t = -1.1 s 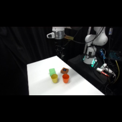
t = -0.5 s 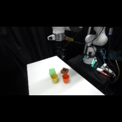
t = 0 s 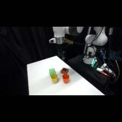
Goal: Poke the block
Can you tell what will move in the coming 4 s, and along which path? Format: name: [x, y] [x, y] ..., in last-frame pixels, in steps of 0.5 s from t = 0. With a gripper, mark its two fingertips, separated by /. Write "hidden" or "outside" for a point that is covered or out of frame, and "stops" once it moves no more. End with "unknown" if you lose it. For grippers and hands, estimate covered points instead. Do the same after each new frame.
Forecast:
black robot gripper: [63, 61]/[62, 59] [63, 62]/[63, 61] [63, 63]/[63, 62] [64, 64]/[64, 64] [65, 67]/[65, 66] [66, 69]/[66, 69] [66, 70]/[66, 69] [66, 69]/[66, 69] [66, 68]/[66, 68]

